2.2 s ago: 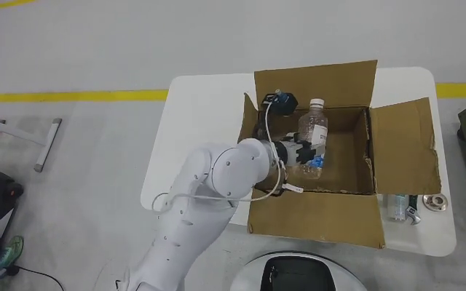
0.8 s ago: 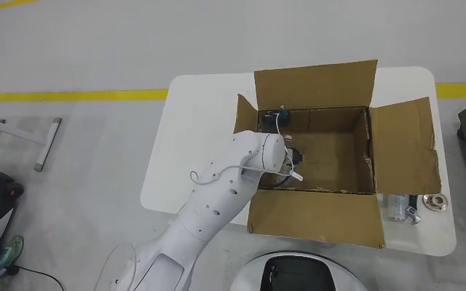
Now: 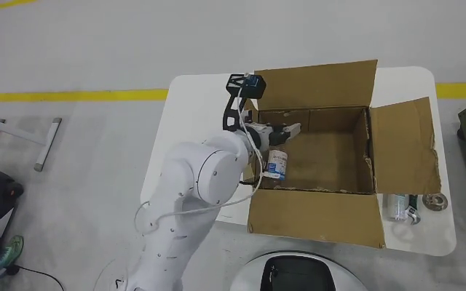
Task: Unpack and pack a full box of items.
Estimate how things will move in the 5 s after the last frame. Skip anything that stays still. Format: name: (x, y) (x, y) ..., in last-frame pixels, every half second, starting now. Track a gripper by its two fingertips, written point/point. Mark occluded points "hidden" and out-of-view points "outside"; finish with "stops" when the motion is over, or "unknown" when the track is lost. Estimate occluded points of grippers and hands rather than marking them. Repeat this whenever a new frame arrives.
small white spray bottle: (397, 198) (397, 198) (397, 198) (397, 198) (397, 198) (397, 198) (400, 196) (412, 183) (411, 159) (382, 149) (350, 153)
robot's left gripper: (247, 119)/(301, 129) (219, 114)/(275, 119) (219, 114)/(275, 119) (219, 114)/(275, 119) (219, 114)/(275, 119) (219, 114)/(275, 119) (219, 114)/(275, 119) (219, 114)/(275, 119) (219, 114)/(275, 119) (219, 114)/(275, 119) (215, 114)/(269, 116)
robot's right gripper: outside (465, 182)/(465, 182) (423, 197)/(427, 197) (394, 197)/(419, 197) (384, 196)/(411, 196) (379, 195)/(407, 196) (378, 195)/(404, 196) (414, 180)/(424, 182) outside (355, 148)/(362, 146) (345, 150)/(352, 149)

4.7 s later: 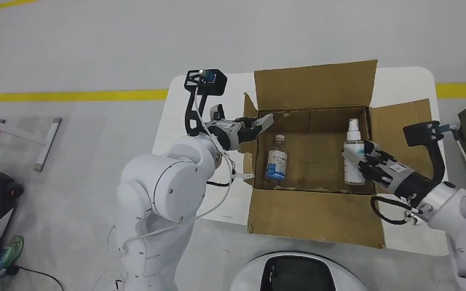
small white spray bottle: (354, 154) (347, 152) (311, 148) (305, 154) (312, 162) (309, 160) stops
robot's left gripper: (219, 114)/(275, 119) (196, 112)/(248, 107) (181, 113)/(232, 102) stops
robot's right gripper: (344, 151)/(351, 149) (338, 149)/(345, 148) (300, 148)/(308, 148) (282, 150)/(319, 150) (386, 118)/(429, 123) outside (427, 188)/(453, 190) (404, 182)/(454, 185) (398, 181)/(456, 185) (396, 183)/(446, 186) (402, 187)/(426, 188)

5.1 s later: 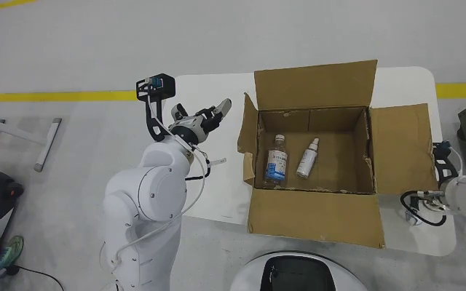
green-handled adjustable wrench: (414, 199) (414, 199) (414, 199) (413, 199) (411, 200) (411, 200) (416, 183) (421, 166) (376, 160) (336, 156) (323, 155)
robot's right gripper: (402, 188)/(426, 189) (401, 191)/(422, 192) (398, 191)/(417, 192) (394, 191)/(420, 191) (393, 194)/(417, 194) (406, 193)/(407, 193) (447, 157)/(448, 158) (454, 147)/(455, 147) (369, 155)/(370, 155) (329, 152)/(330, 152) (325, 148)/(326, 148)

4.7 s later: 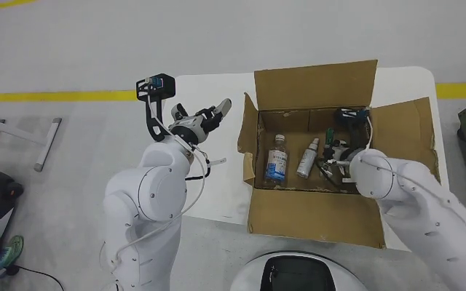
small white spray bottle: (308, 159) (305, 159) (297, 158) (295, 158) (299, 158) stops
green-handled adjustable wrench: (328, 154) (320, 156) (314, 156) stops
round metal flange: hidden (435, 202) (435, 202) (435, 202) (435, 202) (435, 202) (435, 202) (435, 202) (435, 202) (434, 200) (412, 182)
robot's right gripper: (327, 148)/(328, 148) (322, 151)/(322, 151) (304, 150)/(311, 150) (302, 144)/(343, 141) (426, 128)/outside outside (433, 194)/(465, 191) (430, 201)/(460, 198) (425, 199)/(453, 197) (425, 198)/(445, 196) (438, 182)/(448, 181)

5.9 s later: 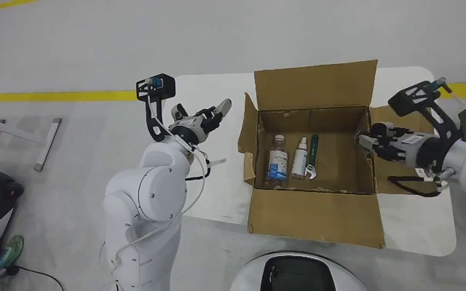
round metal flange: (363, 143) (328, 153) (326, 158) stops
robot's right gripper: (360, 139)/(368, 135) (323, 148)/(332, 146) (324, 154)/(331, 151) (311, 145)/(345, 136) (432, 99)/(442, 99) (442, 129)/(442, 130) (384, 138)/(384, 138) (333, 160)/(333, 160) (337, 161)/(337, 161) (339, 137)/(339, 137) (358, 123)/(358, 123)

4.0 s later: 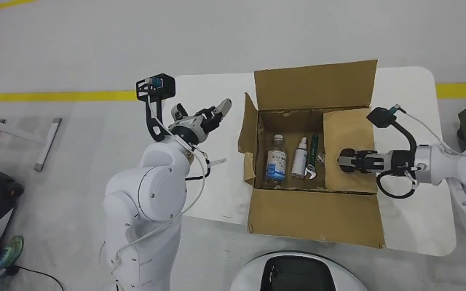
robot's left gripper: (181, 113)/(232, 102) (181, 113)/(232, 102) (184, 115)/(234, 106) (202, 121)/(218, 119) (235, 130)/(235, 130) (276, 144)/(277, 144) (272, 144)/(274, 145) (208, 143)/(249, 150) (198, 149)/(240, 154) (186, 175)/(227, 191) (219, 193)/(252, 229)
robot's right gripper: (337, 161)/(337, 161) (339, 137)/(339, 137) (358, 123)/(358, 123) (407, 98)/(407, 99) (396, 79)/(395, 79) (372, 69)/(372, 69) (365, 81)/(365, 82) (360, 98)/(360, 98) (338, 125)/(338, 125) (331, 132)/(331, 131) (329, 131)/(329, 131)

